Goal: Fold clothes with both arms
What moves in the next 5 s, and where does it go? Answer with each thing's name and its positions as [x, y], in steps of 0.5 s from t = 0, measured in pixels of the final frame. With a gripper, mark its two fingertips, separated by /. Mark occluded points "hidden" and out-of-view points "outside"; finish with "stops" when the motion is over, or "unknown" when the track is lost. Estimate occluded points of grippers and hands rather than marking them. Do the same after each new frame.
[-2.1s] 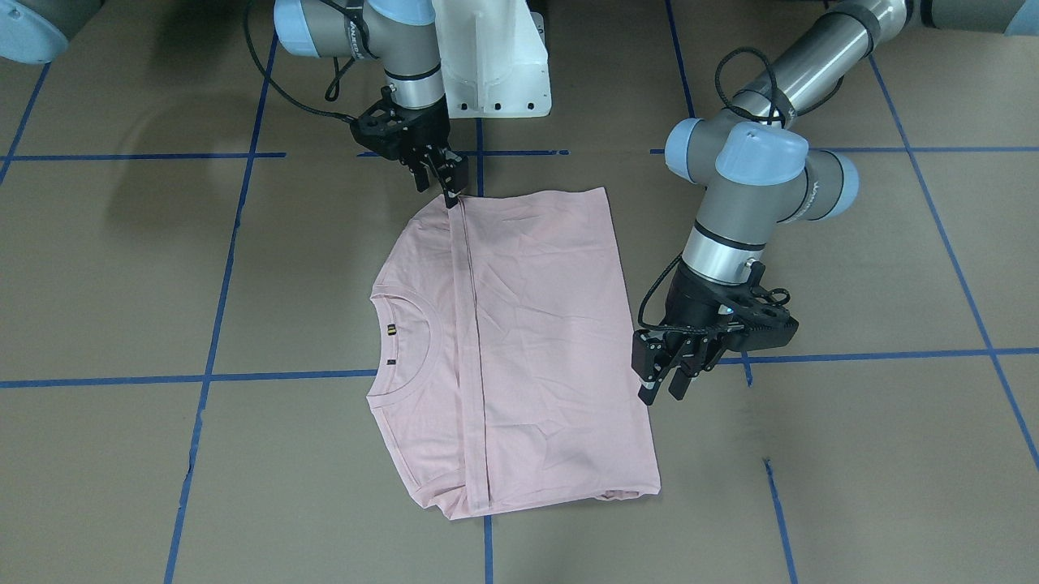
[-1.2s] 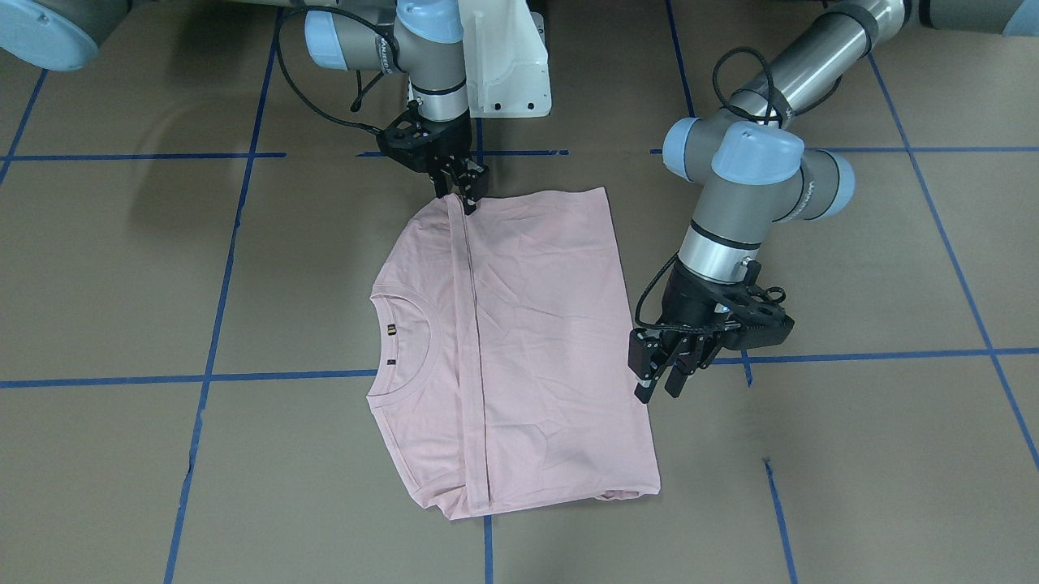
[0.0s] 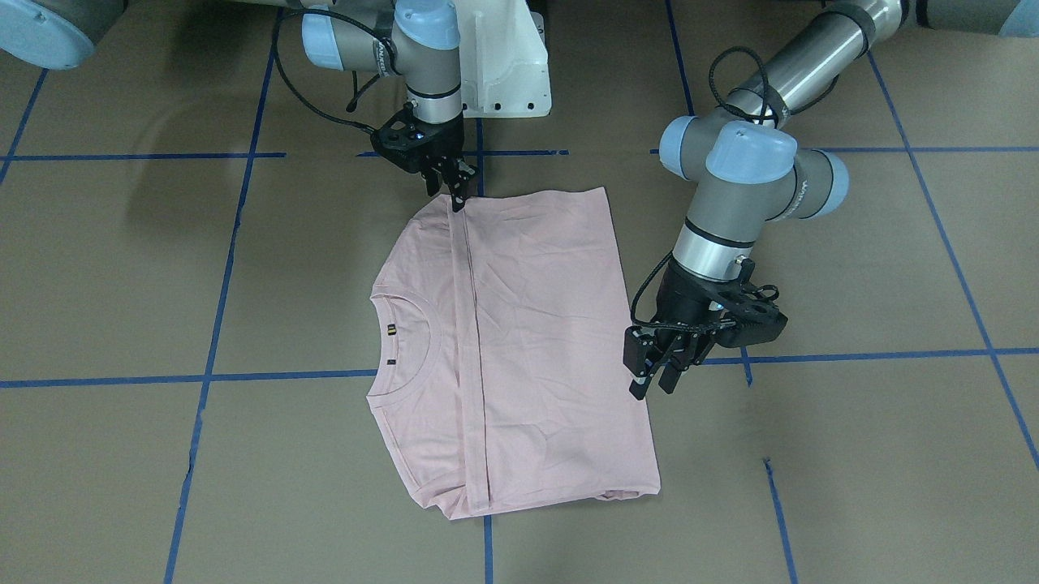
pink t-shirt: [513, 354] [513, 354] [513, 354] [512, 350] [510, 345] [510, 344] [509, 343] [509, 342] [505, 331] [492, 300] [480, 268]
robot's left gripper: [663, 394]/[635, 399] [665, 394]/[638, 399] [670, 393]/[643, 398] [662, 382]/[635, 388] [612, 274]/[586, 281] [598, 205]/[573, 217] [605, 190]/[582, 204] [604, 181]/[581, 195] [592, 181]/[584, 186] [584, 173]/[584, 173] [567, 136]/[567, 136]
robot's right gripper: [458, 212]/[436, 198] [463, 209]/[443, 197] [453, 205]/[452, 204] [449, 199]/[448, 198] [446, 190]/[445, 189] [446, 188]/[445, 187] [443, 185]/[442, 184] [442, 185]/[441, 184] [442, 185]/[441, 184] [439, 184]/[438, 184] [423, 127]/[422, 126]

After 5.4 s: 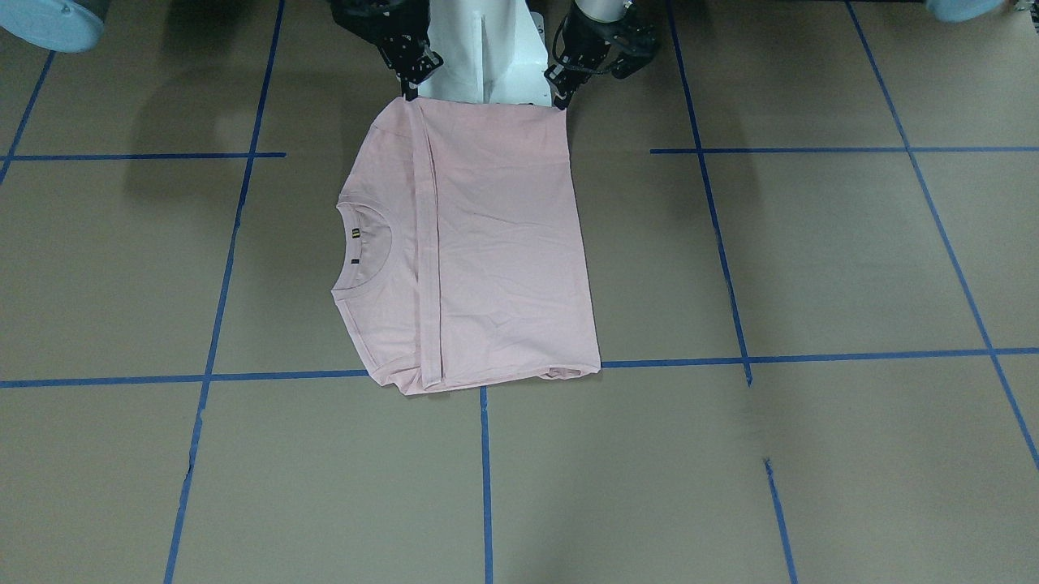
pink t-shirt: [471, 245] [470, 266] [470, 287] [470, 306] [474, 318] [475, 326] [477, 334] stops
robot's left gripper: [559, 111]/[559, 111] [562, 150]/[562, 150] [583, 247]/[583, 247] [597, 311]/[596, 311] [600, 343]/[600, 343] [602, 355]/[602, 355] [600, 377]/[600, 377] [640, 421]/[620, 430] [689, 429]/[654, 444] [847, 437]/[800, 440] outside/[991, 377]
robot's right gripper: [411, 103]/[410, 102] [404, 161]/[402, 160] [410, 271]/[409, 270] [421, 320]/[419, 319] [421, 348]/[420, 347] [414, 357]/[413, 356] [408, 368]/[404, 366] [405, 426]/[369, 403] [360, 441]/[305, 412] [204, 443]/[136, 429] outside

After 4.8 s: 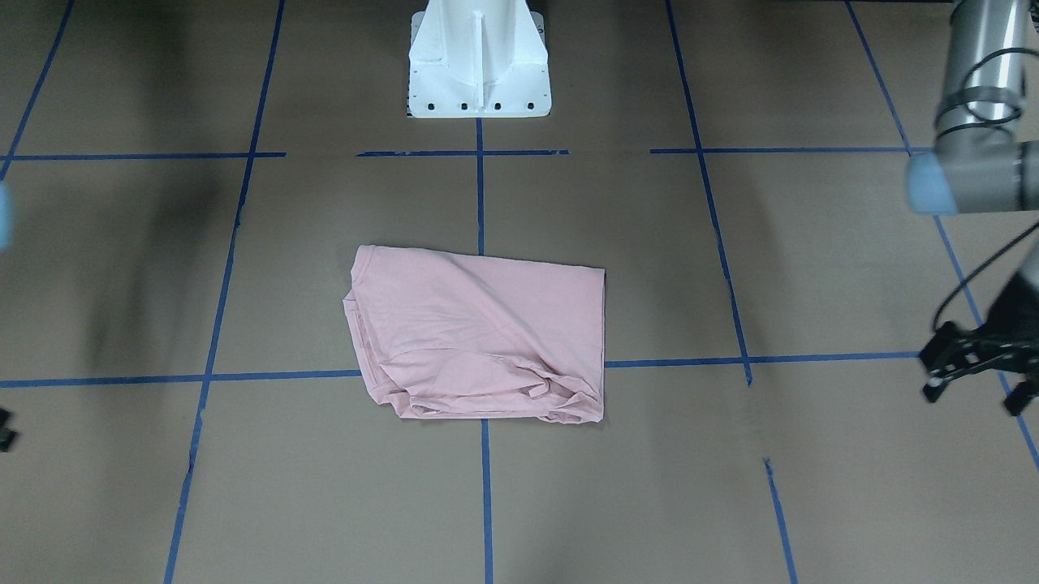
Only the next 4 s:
robot's left gripper: [995, 420]/[926, 409] outside outside outside outside outside outside outside outside
robot's right gripper: [26, 448]/outside outside outside outside outside outside outside stops

